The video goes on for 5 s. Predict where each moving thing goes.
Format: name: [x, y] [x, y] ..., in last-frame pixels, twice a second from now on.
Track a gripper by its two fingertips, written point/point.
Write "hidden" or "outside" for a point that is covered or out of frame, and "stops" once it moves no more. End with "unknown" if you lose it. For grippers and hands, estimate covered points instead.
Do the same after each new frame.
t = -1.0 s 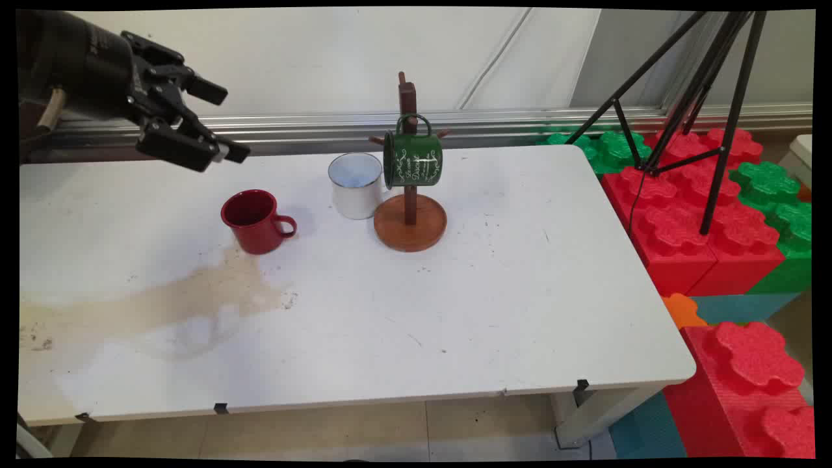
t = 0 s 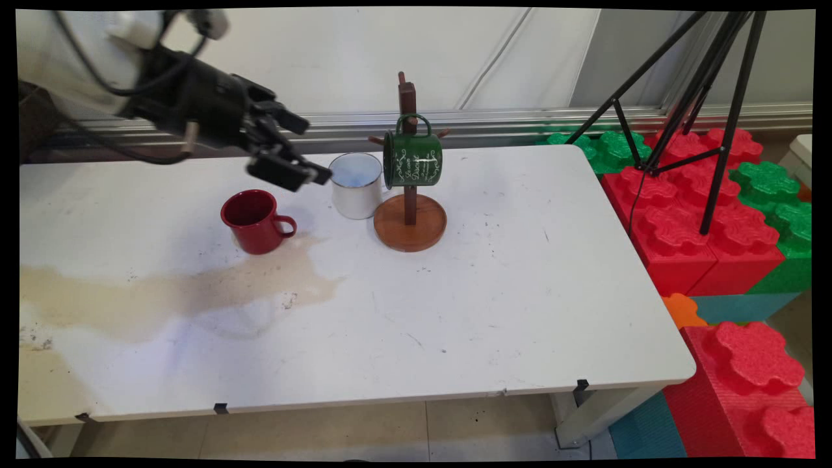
green mug with white pattern: [413, 157] [413, 157] [413, 157] [415, 157] [417, 156] [418, 155] [420, 153] [421, 151] [424, 153] [425, 171] [400, 204]
black robot gripper: [328, 175]/[306, 126] [373, 182]/[348, 139] [409, 187]/[382, 146] [427, 188]/[400, 149] [438, 187]/[410, 151] [438, 183]/[415, 154] [432, 177]/[418, 158] [427, 171]/[420, 161] [428, 176]/[422, 167] [424, 198]/[420, 190] [392, 231]/[391, 223]

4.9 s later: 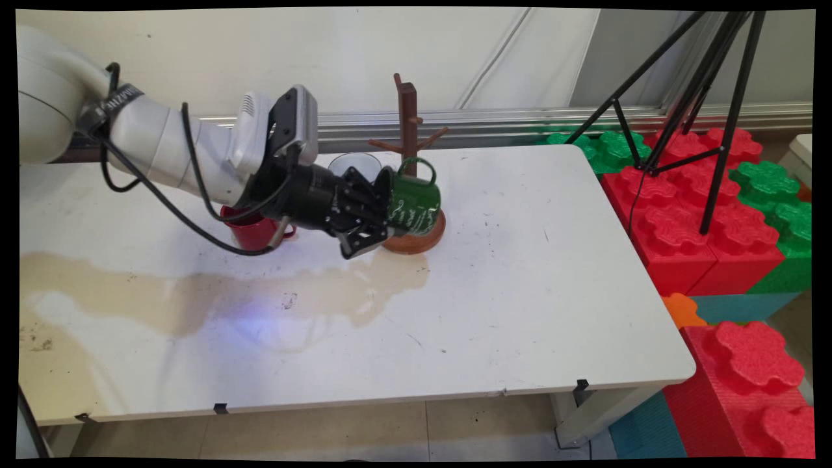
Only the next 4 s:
green mug with white pattern: [410, 202] [374, 212] [347, 222] [321, 231] [319, 232] [322, 231] [328, 235] [324, 241] [321, 244]
black robot gripper: [402, 227]/[400, 220] [365, 241]/[364, 233] [338, 249]/[338, 241] [312, 257]/[312, 249] [310, 256]/[310, 249] [313, 254]/[313, 247] [318, 256]/[318, 250] [316, 260]/[316, 254] [313, 263]/[313, 256]

